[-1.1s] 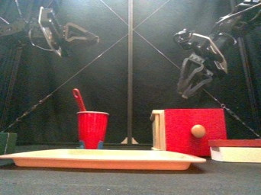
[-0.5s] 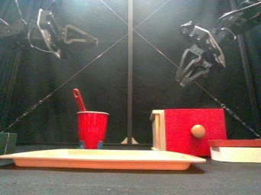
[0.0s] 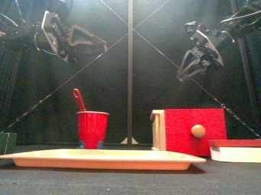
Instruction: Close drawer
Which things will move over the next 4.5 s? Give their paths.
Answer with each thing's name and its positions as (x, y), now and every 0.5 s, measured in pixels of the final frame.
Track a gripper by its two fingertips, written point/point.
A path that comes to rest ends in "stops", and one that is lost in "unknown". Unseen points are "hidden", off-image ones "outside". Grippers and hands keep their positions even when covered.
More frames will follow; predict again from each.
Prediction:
red drawer with wooden knob: (193, 132) (193, 132) (193, 132) (193, 132) (193, 132) (193, 132) (194, 132) (194, 132) (190, 131) (186, 131)
left gripper: (106, 47)/(105, 50) (127, 68)/(129, 67) (147, 89)/(153, 84) (160, 107)/(167, 101) (161, 122)/(168, 115) (159, 125)/(167, 118) stops
right gripper: (181, 81)/(178, 77) (188, 79)/(187, 78) (195, 78)/(196, 78) (200, 82)/(202, 83) (202, 95)/(205, 96) (198, 104)/(201, 105) (199, 113)/(202, 113) (195, 116)/(198, 116) (188, 117)/(190, 117) (185, 119)/(187, 119)

